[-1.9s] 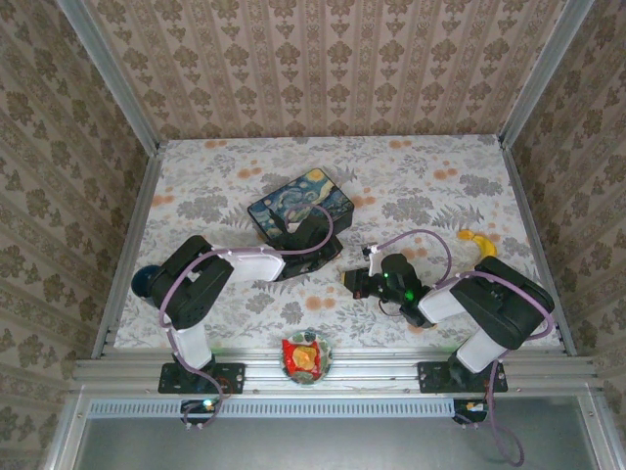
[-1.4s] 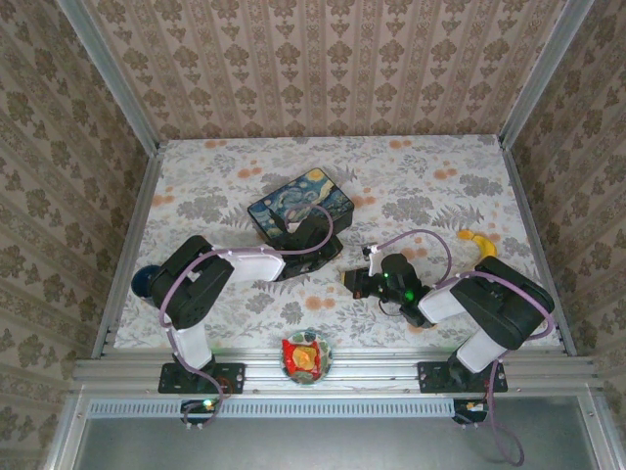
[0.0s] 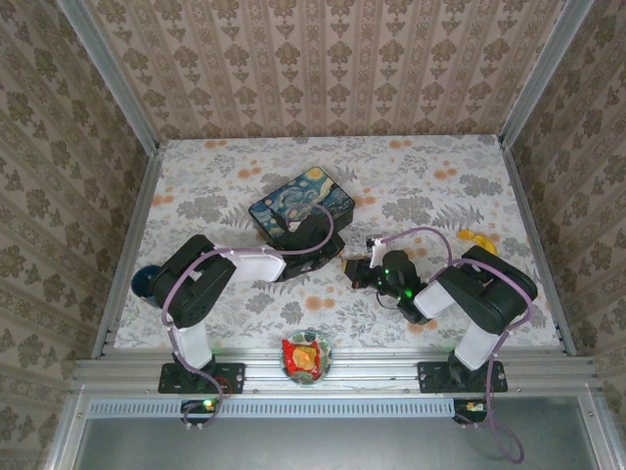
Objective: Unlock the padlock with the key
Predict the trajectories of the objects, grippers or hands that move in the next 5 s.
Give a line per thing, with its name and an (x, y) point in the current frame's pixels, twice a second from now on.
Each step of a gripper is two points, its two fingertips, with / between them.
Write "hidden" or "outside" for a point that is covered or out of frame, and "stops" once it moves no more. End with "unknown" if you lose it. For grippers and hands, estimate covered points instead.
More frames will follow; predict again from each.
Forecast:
robot's right gripper: (345, 261)/(345, 261) (346, 261)/(346, 261) (346, 260)/(346, 260) (346, 259)/(347, 258) (346, 258)/(347, 258) (346, 256)/(346, 256) (347, 256)/(347, 256) (347, 255)/(347, 255) (346, 254)/(347, 254) (345, 252)/(346, 252) (346, 244)/(347, 244)

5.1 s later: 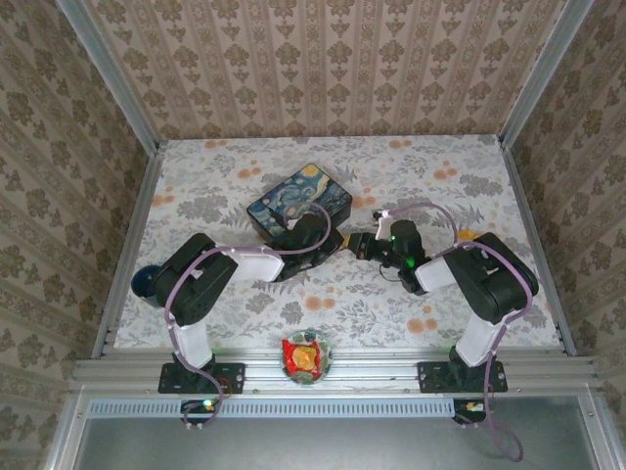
small silver key: (342, 246) (348, 245) (359, 238) (368, 234) (365, 223) (364, 219) (364, 216) (365, 214) (363, 214) (362, 217) (360, 222)
robot's left gripper: (336, 244)/(340, 239) (336, 243)/(341, 239) (335, 245)/(342, 238) (328, 259)/(345, 245) (330, 234)/(343, 231) (357, 226)/(361, 225) (358, 222)/(361, 222) (359, 224)/(362, 223) (360, 224)/(361, 223) (359, 222)/(359, 222) (348, 224)/(348, 224)
robot's right gripper: (347, 238)/(347, 238) (352, 247)/(352, 247) (362, 237)/(362, 237) (371, 234)/(372, 234) (370, 220)/(371, 220) (367, 216)/(368, 217) (368, 213)/(368, 213) (368, 211)/(368, 211) (366, 211)/(367, 212) (367, 214)/(368, 214) (365, 216)/(372, 218)

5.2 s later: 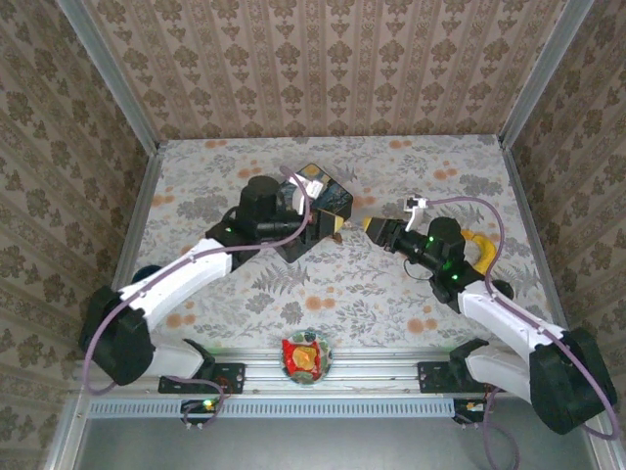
small silver key: (359, 225) (348, 237) (343, 242) (338, 246) (335, 250) (334, 248) (335, 246) (369, 242) (378, 247) stops
robot's left gripper: (342, 222)/(342, 222) (334, 247)/(334, 247) (335, 247)/(335, 247) (334, 239)/(334, 239) (334, 243)/(334, 243) (333, 242)/(333, 242) (318, 225)/(330, 233) (308, 226)/(333, 228) (310, 247)/(334, 242) (304, 248)/(327, 240) (301, 245)/(324, 237)
robot's right gripper: (365, 220)/(372, 220) (351, 239)/(355, 233) (337, 249)/(340, 243) (336, 253)/(337, 248) (336, 251)/(337, 247) (336, 249)/(336, 248) (339, 247)/(339, 247) (372, 241)/(373, 242) (382, 252)/(383, 252) stops

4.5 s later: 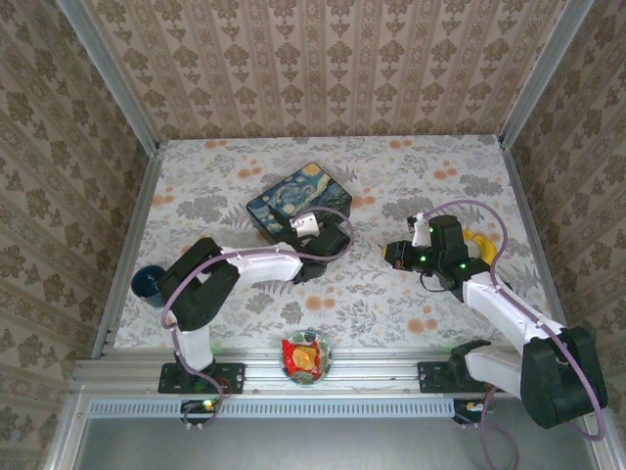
robot's left gripper: (304, 248)/(327, 240) (301, 245)/(324, 237) (320, 243)/(342, 233) (313, 243)/(333, 232) (313, 238)/(332, 227) (308, 248)/(322, 241) (308, 243)/(325, 238) (309, 242)/(323, 239) (312, 246)/(325, 243) stops

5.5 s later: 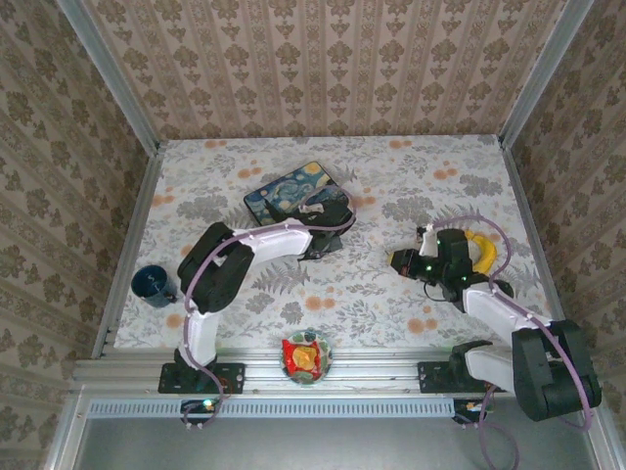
Starry Night tin box: (296, 207) (309, 213) (313, 213) stops
small brass padlock: hidden (343, 255) (347, 255) (348, 254) (349, 254) (349, 253) (350, 252) (351, 250) (352, 249) stops
small silver key: (385, 254) (368, 263) (358, 264) (356, 263) (355, 260) (355, 259) (356, 258) (357, 257) (358, 255) (359, 253) (361, 251)
robot's left gripper: (318, 244)/(326, 242) (339, 251)/(346, 248) (343, 253)/(349, 249) (344, 252)/(351, 248) (345, 252)/(351, 247) (346, 251)/(352, 247) (346, 250)/(352, 246) (348, 249)/(354, 244) stops
robot's right gripper: (390, 258)/(390, 258) (370, 268)/(371, 268) (360, 269)/(361, 269) (359, 267)/(360, 267) (359, 263)/(359, 263) (359, 263)/(359, 263) (359, 262)/(359, 262) (360, 261)/(360, 261) (360, 260)/(360, 260) (361, 257)/(361, 257) (364, 255)/(364, 255)

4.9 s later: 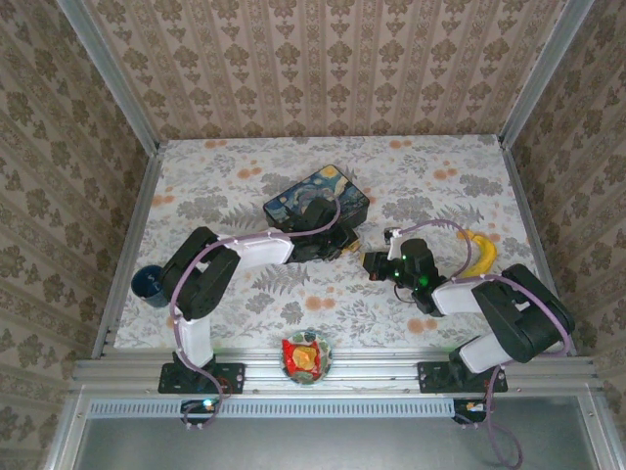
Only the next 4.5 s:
Starry Night tin box: (316, 211) (316, 211) (317, 210) (317, 210) (317, 210) (317, 210) (317, 209) (315, 205) (309, 196) (308, 195)
small silver key: (360, 252) (365, 248) (369, 245) (367, 248) (368, 244) (368, 241) (375, 240) (385, 238) stops
robot's left gripper: (351, 246)/(356, 241) (356, 244)/(357, 244) (355, 246)/(355, 245) (356, 238)/(357, 238) (354, 232)/(355, 232) (354, 232)/(354, 231) (344, 247)/(357, 230) (332, 248)/(361, 238) (319, 226)/(350, 220) (307, 230)/(336, 226)
robot's right gripper: (363, 256)/(364, 256) (364, 255)/(364, 255) (379, 247)/(380, 247) (370, 250)/(370, 251) (369, 249)/(369, 249) (369, 243)/(369, 244) (379, 243)/(379, 243) (390, 244)/(390, 244) stops

